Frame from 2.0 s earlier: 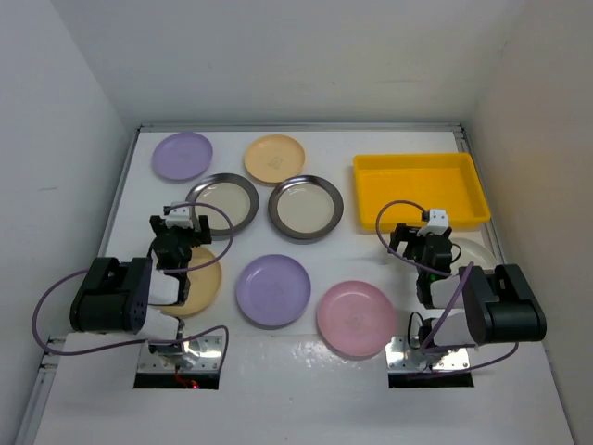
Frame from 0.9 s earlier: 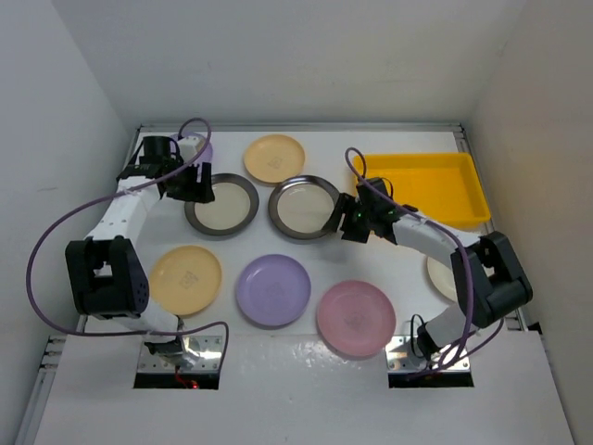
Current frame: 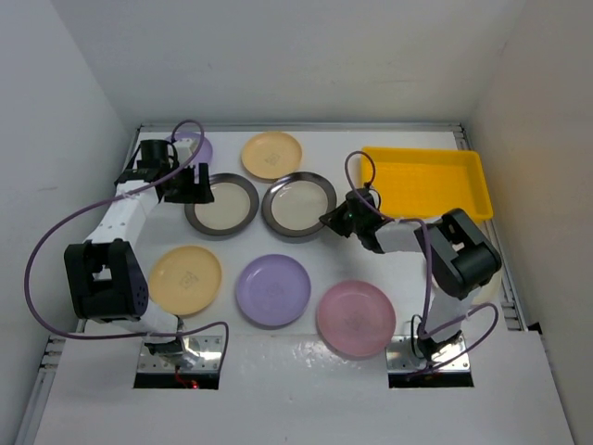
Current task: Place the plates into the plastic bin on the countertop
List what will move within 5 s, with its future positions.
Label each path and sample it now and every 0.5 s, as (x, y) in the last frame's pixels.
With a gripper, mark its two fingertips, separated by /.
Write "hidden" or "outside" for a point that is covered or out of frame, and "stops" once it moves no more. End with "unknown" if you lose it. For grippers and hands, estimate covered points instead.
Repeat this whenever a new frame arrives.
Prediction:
metal-rimmed plate: (298, 204) (315, 202) (423, 167) (414, 182) stops
metal-rimmed plate: (221, 204) (221, 204) (221, 204) (222, 204) (236, 204) (250, 200) (263, 206) (272, 198) (389, 164) (416, 170) (416, 182)
robot's left gripper: (190, 198)/(213, 199) (185, 182)/(208, 183) (178, 203)/(199, 200) (185, 220)/(205, 215) (211, 211)/(211, 211) (232, 176)/(232, 176) (247, 184)/(247, 184) (238, 163)/(251, 172) (194, 146)/(222, 155) (188, 152)/(216, 160) (188, 152)/(216, 160)
robot's right gripper: (323, 219)/(324, 220) (343, 210)/(344, 211) (437, 188)/(438, 189) (432, 179)/(440, 196) (433, 165)/(452, 183) (331, 182)/(353, 178) (288, 196)/(303, 193) (291, 200)/(292, 200) (425, 164)/(426, 165) (426, 184)/(431, 193) (446, 182)/(467, 207)

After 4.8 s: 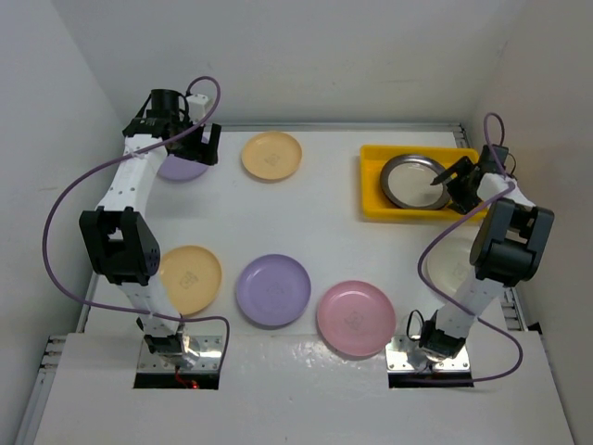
cream plate: (462, 271) (462, 271) (462, 271) (478, 261) (443, 198) (418, 168) (416, 177) stops
pink plate: (356, 318) (356, 318) (356, 318) (356, 318) (356, 318) (356, 318) (356, 318) (356, 318) (348, 282) (418, 174) (418, 174)
robot's left gripper: (188, 152)/(216, 160) (188, 151)/(216, 160) (181, 139)/(209, 155) (189, 145)/(213, 162) (208, 155)/(229, 169) (207, 175)/(227, 186) (205, 175)/(226, 186) (197, 191)/(220, 204) (195, 196)/(218, 210) (203, 180)/(225, 191) (221, 163)/(243, 164)
robot's right gripper: (433, 184)/(449, 205) (484, 263)/(486, 275) (472, 293)/(472, 311) (482, 296)/(482, 297) (495, 212)/(495, 213) (444, 176)/(445, 176) (428, 178)/(454, 196) (364, 289)/(391, 291) (381, 277)/(382, 277) (447, 184)/(448, 185) (429, 179)/(449, 199)

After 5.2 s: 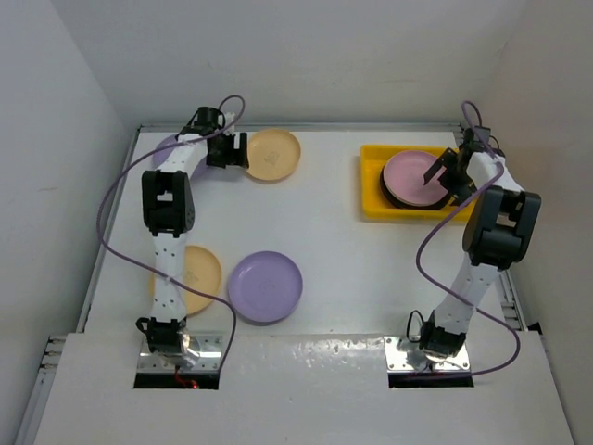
orange plate: (271, 155) (273, 154) (275, 151) (279, 164) (347, 161) (415, 164) (417, 173) stops
purple plate: (183, 156) (183, 156) (183, 156) (183, 156) (183, 156) (183, 156) (188, 158) (197, 162) (264, 173) (288, 181) (300, 175)
robot's left gripper: (228, 166)/(250, 166) (255, 158)/(255, 158) (254, 136)/(254, 136) (260, 146)/(260, 146) (234, 141)/(257, 146) (122, 158)/(151, 152) (136, 174)/(163, 168) (165, 168)/(167, 168) (229, 160)/(229, 160) (261, 162)/(261, 162) (251, 155)/(269, 163)
robot's right gripper: (427, 185)/(451, 204) (407, 151)/(439, 159) (310, 149)/(331, 148) (305, 157)/(316, 160) (344, 163)/(345, 163) (444, 178)/(445, 179) (439, 171)/(463, 188) (424, 150)/(451, 159) (323, 154)/(346, 151) (311, 175)/(316, 175) (324, 176)/(325, 176)

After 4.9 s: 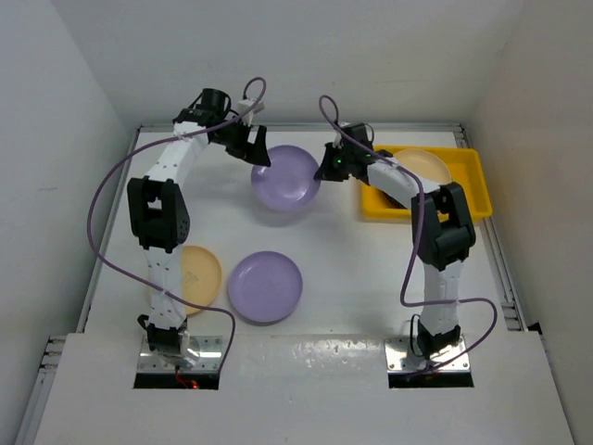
purple plate: (286, 178) (411, 150) (418, 172) stops
purple plate: (265, 286) (265, 286) (265, 286) (265, 286) (279, 269) (327, 228) (421, 171) stops
orange plate: (185, 280) (185, 280) (185, 280) (185, 280) (185, 280) (185, 280) (185, 280) (185, 280) (201, 270) (250, 216) (282, 202)
robot's left gripper: (252, 156)/(269, 163) (215, 150)/(237, 155) (214, 150)/(236, 155) (173, 155)/(201, 161) (136, 228)/(165, 226) (130, 219)/(160, 219) (140, 224)/(168, 226) (155, 268)/(178, 274) (175, 265)/(175, 265) (227, 190)/(227, 190) (259, 183)/(259, 183)
robot's right gripper: (319, 176)/(320, 176) (439, 169)/(439, 170) (434, 172)/(454, 186) (311, 200)/(336, 192) (296, 276)/(300, 273) (385, 191)/(386, 191) (446, 188)/(449, 190) (434, 179)/(458, 194) (379, 189)/(407, 193) (331, 210)/(357, 205) (328, 200)/(354, 194)

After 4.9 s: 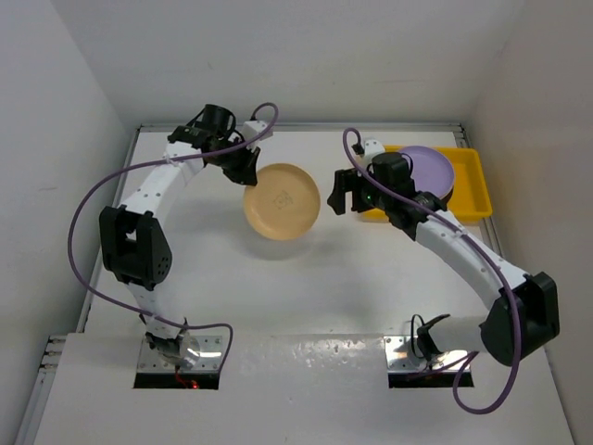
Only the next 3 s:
orange plate: (282, 201) (289, 204) (341, 177) (420, 161) (421, 169) stops
robot's left gripper: (257, 183)/(257, 183) (264, 186)/(264, 186) (242, 167)/(263, 183) (217, 172)/(241, 184) (216, 173)/(240, 185) (211, 183)/(235, 196) (194, 222)/(220, 235)
robot's right gripper: (329, 200)/(355, 193) (321, 207)/(324, 207) (377, 186)/(377, 186) (442, 186)/(442, 187) (437, 175)/(454, 196) (453, 194)/(479, 221) (415, 265)/(436, 293)

